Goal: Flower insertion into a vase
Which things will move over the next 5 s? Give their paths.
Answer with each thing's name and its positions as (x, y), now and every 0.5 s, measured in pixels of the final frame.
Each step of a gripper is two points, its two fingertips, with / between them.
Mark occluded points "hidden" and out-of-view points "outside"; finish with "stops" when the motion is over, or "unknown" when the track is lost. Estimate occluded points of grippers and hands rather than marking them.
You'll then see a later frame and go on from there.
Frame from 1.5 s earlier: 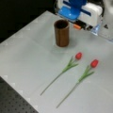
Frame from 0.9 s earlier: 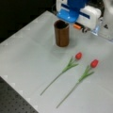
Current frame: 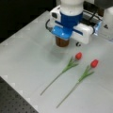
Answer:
red tulip: (63, 72) (63, 72) (63, 72) (63, 72) (63, 72) (63, 72) (63, 72) (63, 72) (63, 72) (63, 72) (62, 68)
gripper: (63, 38)/(77, 45) (62, 44)/(76, 51) (62, 45)/(75, 51) (60, 49)/(74, 56) (58, 55)/(71, 61) (55, 62)/(68, 68) (55, 65)/(67, 72) (55, 68)/(67, 75) (55, 69)/(67, 76) (56, 70)/(66, 76) (59, 72)/(62, 74)

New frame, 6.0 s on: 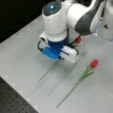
red tulip: (61, 57) (64, 46) (64, 39) (65, 34) (66, 27) (69, 14) (71, 0) hidden hidden hidden hidden
gripper: (61, 58)/(61, 59) (63, 47)/(63, 48) (63, 41)/(64, 41) (64, 36)/(64, 36) (65, 29)/(66, 29) (68, 18)/(68, 18) (68, 3)/(69, 3) outside outside outside outside

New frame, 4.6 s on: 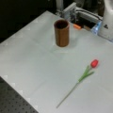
red tulip: hidden hidden hidden hidden hidden hidden hidden (69, 1) (67, 4) (67, 6) (66, 8)
gripper: outside outside outside outside outside outside outside outside outside (68, 0)/(69, 1) (67, 3)/(68, 3)

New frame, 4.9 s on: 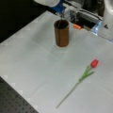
red tulip: (66, 7) (66, 10) (66, 13) (67, 16) (71, 17) (72, 19) (72, 19) (72, 19) (72, 19) (72, 19) hidden
gripper: (68, 2)/(68, 2) (67, 6)/(68, 7) (67, 12)/(67, 12) (65, 15)/(67, 15) (60, 13)/(69, 17) (55, 6)/(68, 12) (56, 4)/(70, 10) (55, 11)/(69, 17) (63, 18)/(78, 23) (74, 27)/(90, 33) (72, 34)/(89, 41)

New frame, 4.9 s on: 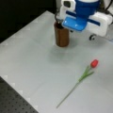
gripper: (73, 32)/(90, 39) (73, 42)/(89, 50) (72, 49)/(88, 56) (72, 56)/(87, 63) (74, 60)/(88, 68) (75, 66)/(89, 74) (77, 71)/(91, 79) (76, 75)/(89, 83) (75, 75)/(88, 83) (72, 77)/(85, 85) (77, 80)/(81, 82)

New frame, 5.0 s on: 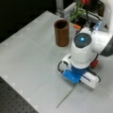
red tulip: (72, 19) (72, 19) (72, 19) (72, 19) (72, 19) (72, 19) (72, 19) (70, 17) (68, 15) (67, 14) (66, 14)
red tulip: (79, 82) (78, 80) (82, 72) (85, 59) (87, 46) (89, 31) (84, 17) (77, 2) hidden hidden hidden
gripper: (77, 80)/(81, 82) (79, 80)/(79, 80) (83, 72)/(84, 72) (85, 58)/(86, 59) (86, 46)/(87, 46) (88, 32)/(89, 33) (83, 19)/(84, 19) (79, 4)/(80, 4) outside outside outside

